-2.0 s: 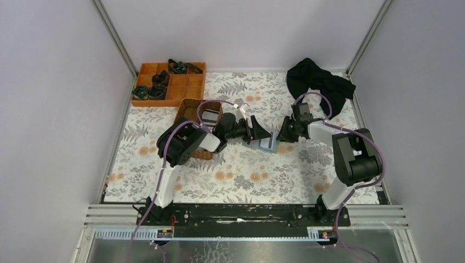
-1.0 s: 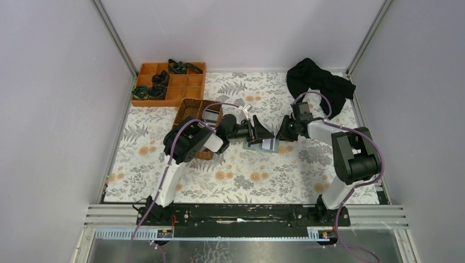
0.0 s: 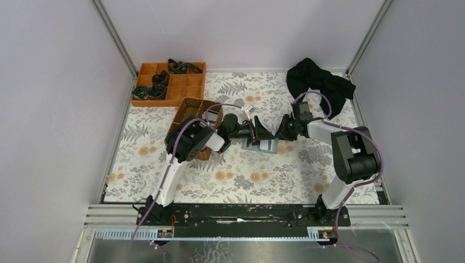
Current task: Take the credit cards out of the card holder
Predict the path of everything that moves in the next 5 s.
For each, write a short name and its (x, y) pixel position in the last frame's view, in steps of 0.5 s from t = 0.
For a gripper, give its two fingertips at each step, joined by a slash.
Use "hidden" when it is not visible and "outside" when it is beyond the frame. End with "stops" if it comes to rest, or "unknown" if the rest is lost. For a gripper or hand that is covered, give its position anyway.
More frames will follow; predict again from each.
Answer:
brown wicker basket: (195, 129) (195, 129) (194, 129) (191, 129) (189, 129) (189, 129) (188, 129) stops
light blue card holder: (260, 143) (259, 142) (258, 141) (258, 141) (258, 140) (258, 140) (258, 140) (257, 137) (253, 132) stops
white card with black stripe: (266, 144) (265, 143) (261, 140) (260, 140) (259, 139) (259, 139) (258, 139) (256, 136) (248, 130) (248, 124) (256, 119)
robot's left gripper: (269, 140)/(274, 136) (266, 140)/(271, 136) (261, 140)/(265, 138) (256, 142)/(259, 140) (255, 142)/(258, 139) (254, 141)/(255, 141) (253, 141)/(253, 141) (250, 137)/(250, 137) (243, 130)/(243, 130) (245, 126)/(245, 126) (252, 120)/(252, 120)
robot's right gripper: (275, 136)/(279, 137) (275, 136)/(279, 137) (275, 136)/(279, 137) (275, 136)/(279, 137) (274, 136)/(279, 137) (274, 135)/(278, 137) (274, 135)/(278, 137) (272, 135)/(277, 136) (272, 134)/(276, 136) (268, 137)/(275, 140) (264, 121)/(269, 120)

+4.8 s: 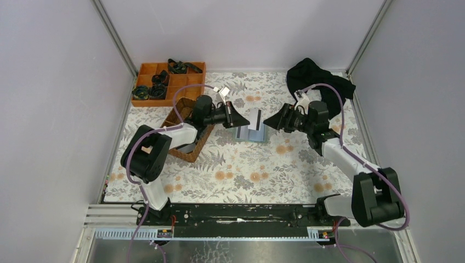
brown wicker basket: (185, 130) (185, 130) (185, 130) (185, 130) (185, 130) (185, 130) (192, 134) (200, 140) (202, 141) stops
white card with black stripe: (255, 119) (257, 119) (259, 119) (261, 117) (262, 117) (261, 119) (261, 120) (259, 120) (245, 120) (232, 119) (226, 115)
robot's left gripper: (250, 121)/(250, 121) (253, 118)/(253, 118) (254, 121)/(254, 121) (244, 119)/(249, 117) (215, 123)/(225, 121) (208, 119)/(222, 116) (217, 121)/(217, 121) (227, 130)/(227, 130) (220, 127)/(229, 128) (193, 125)/(210, 119) (189, 129)/(206, 122)
robot's right gripper: (264, 122)/(271, 123) (263, 121)/(268, 120) (265, 121)/(265, 121) (266, 120)/(266, 120) (266, 118)/(266, 118) (266, 120)/(266, 120) (265, 122)/(265, 122) (265, 122)/(265, 122) (251, 118)/(251, 118) (232, 117)/(232, 117) (231, 114)/(231, 114)

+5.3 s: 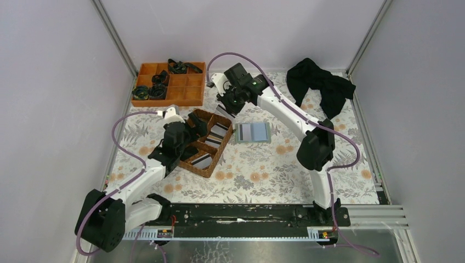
brown wicker basket: (204, 143) (204, 143) (204, 143) (204, 143) (205, 143) (206, 142) (205, 142) (203, 141) (194, 139) stops
white card with black stripe: (225, 113) (222, 117) (221, 120) (221, 124) (220, 128) (221, 129) hidden hidden hidden hidden hidden
robot's left gripper: (190, 130)/(207, 123) (189, 130)/(206, 124) (189, 131)/(206, 125) (189, 132)/(206, 126) (189, 132)/(207, 126) (191, 132)/(208, 126) (224, 127)/(230, 127) (242, 140)/(253, 142) (230, 135)/(242, 136) stops
robot's right gripper: (228, 111)/(228, 111) (222, 119)/(222, 119) (220, 118)/(220, 118) (221, 123)/(221, 123) (221, 126)/(223, 121) (219, 123)/(226, 111) (263, 106)/(263, 106) (266, 120)/(273, 119) (258, 127)/(271, 125) (256, 131)/(268, 129) (255, 132)/(262, 130)

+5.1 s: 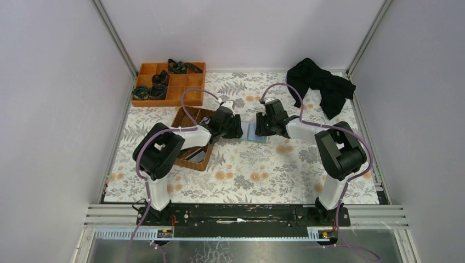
brown wicker basket: (192, 138) (192, 138) (192, 138) (188, 138) (180, 137) stops
robot's left gripper: (232, 133)/(243, 133) (233, 132)/(243, 132) (233, 132)/(243, 132) (231, 133)/(243, 133) (211, 143)/(223, 141) (238, 133)/(249, 133) (233, 131)/(242, 130) (234, 132)/(241, 130) (237, 132)/(244, 130) stops
robot's right gripper: (255, 132)/(261, 131) (254, 131)/(260, 130) (250, 128)/(256, 127) (243, 122)/(251, 121) (241, 124)/(250, 123) (256, 124)/(261, 125) (252, 128)/(258, 128) (249, 129)/(256, 129) (249, 130)/(255, 131) (246, 128)/(254, 130) (249, 130)/(249, 130)

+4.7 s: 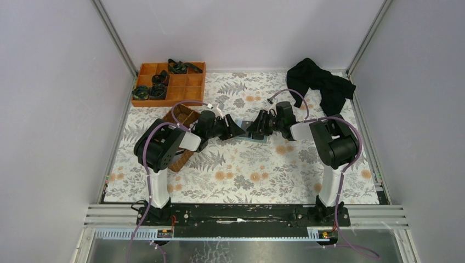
black credit card: (246, 129) (247, 128) (251, 127) (254, 122) (251, 123) (250, 124) (250, 124) (244, 118) (227, 110) hidden hidden
robot's left gripper: (239, 133)/(245, 131) (238, 133)/(245, 131) (238, 133)/(244, 131) (240, 136)/(246, 133) (245, 128)/(248, 127) (246, 128)/(248, 127) (248, 125)/(249, 124) (249, 123)/(249, 123) (223, 101)/(223, 101) (199, 121)/(199, 121) (195, 123)/(195, 123)
robot's right gripper: (247, 129)/(251, 130) (249, 129)/(249, 129) (255, 128)/(255, 128) (258, 124)/(258, 124) (255, 126)/(255, 126) (255, 126)/(255, 126) (255, 127)/(255, 127) (252, 126)/(257, 127) (255, 131)/(264, 134) (254, 134)/(263, 138) (253, 134)/(262, 139)

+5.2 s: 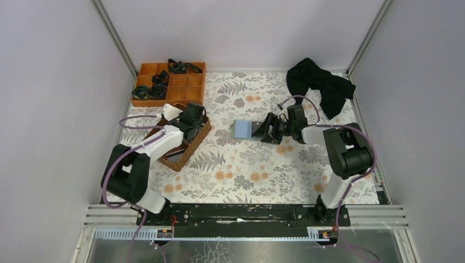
robot's left gripper: (195, 123)/(195, 123) (191, 127)/(196, 119) (199, 114)/(210, 105) (241, 120)/(247, 119) (248, 127)/(254, 127) (248, 128)/(253, 127) (251, 130)/(255, 129) (251, 129)/(255, 127) (256, 128)/(258, 126) (260, 127)/(261, 126) (259, 129)/(259, 129)
robot's right gripper: (253, 135)/(261, 139) (252, 135)/(261, 140) (252, 135)/(260, 139) (262, 131)/(262, 131) (268, 136)/(268, 136) (266, 135)/(266, 135) stops

